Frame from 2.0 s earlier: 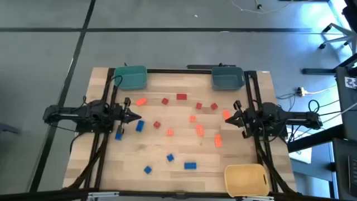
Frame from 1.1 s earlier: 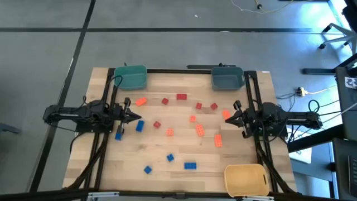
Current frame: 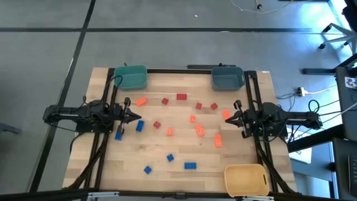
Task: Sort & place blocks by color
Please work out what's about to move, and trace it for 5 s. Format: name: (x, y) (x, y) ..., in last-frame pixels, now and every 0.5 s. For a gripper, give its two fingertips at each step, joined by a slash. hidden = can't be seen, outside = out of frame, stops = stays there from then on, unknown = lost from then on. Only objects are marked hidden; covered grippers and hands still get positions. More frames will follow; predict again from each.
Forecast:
robot's left gripper: (142, 118)/(142, 118) (136, 106)/(136, 106) (135, 102)/(135, 102) (139, 110)/(139, 110) (139, 112)/(139, 112) (135, 116)/(137, 118) (136, 118)/(140, 120) (130, 124)/(133, 126) (131, 121)/(134, 124) stops

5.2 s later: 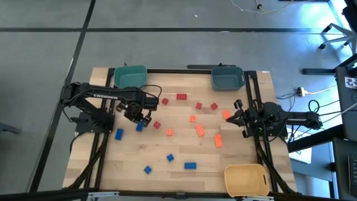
robot's left gripper: (132, 122)/(134, 123) (128, 122)/(131, 123) (125, 126)/(128, 128) (139, 121)/(141, 123) (143, 120)/(145, 121) (143, 120)/(146, 121) (146, 121)/(149, 122) (142, 120)/(148, 122) (142, 119)/(148, 122) (138, 123)/(144, 125) (138, 125)/(144, 127)

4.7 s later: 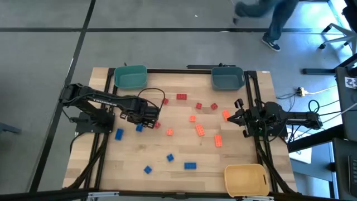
robot's left gripper: (137, 122)/(143, 124) (138, 125)/(144, 127) (137, 124)/(143, 126) (138, 124)/(144, 126) (138, 124)/(144, 126) (138, 123)/(144, 125) (138, 123)/(144, 125) (139, 125)/(145, 127) (139, 128)/(144, 130) (139, 129)/(143, 131) (141, 129)/(146, 130)

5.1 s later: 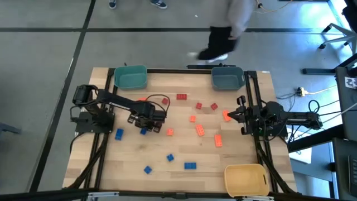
long blue brick: (144, 129) (148, 117) (147, 91) (139, 71) (136, 71) (136, 77) (137, 81) (137, 82) (137, 82) (137, 82) hidden
robot's left gripper: (142, 128)/(147, 130) (148, 115)/(152, 117) (147, 89)/(151, 90) (136, 68)/(141, 68) (135, 71)/(139, 71) (134, 77)/(138, 77) (135, 84)/(139, 84) (135, 84)/(141, 84) (133, 76)/(139, 76) (139, 71)/(146, 72) (150, 86)/(155, 90)

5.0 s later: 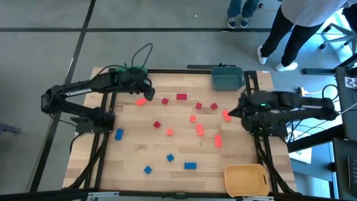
robot's right gripper: (228, 115)/(228, 115) (218, 117)/(218, 117) (213, 116)/(213, 116) (216, 121)/(220, 118) (217, 118)/(222, 116) (224, 114)/(230, 112) (225, 115)/(230, 114) (226, 117)/(231, 115) (225, 116)/(230, 114) (223, 117)/(228, 115) (222, 119)/(227, 117)

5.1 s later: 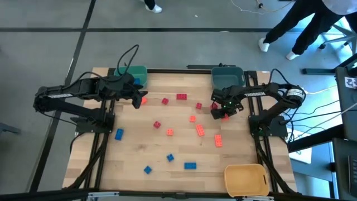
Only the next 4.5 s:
long orange brick: (224, 115) (224, 115) (221, 109) (220, 96) (224, 81) (223, 81) (223, 82) stops
robot's right gripper: (222, 119)/(227, 117) (223, 118)/(227, 117) (219, 113)/(223, 111) (218, 98)/(222, 97) (223, 79)/(227, 79) (224, 81)/(228, 80) (222, 83)/(228, 82) (222, 84)/(230, 83) (225, 83)/(228, 83) (223, 80)/(223, 80)

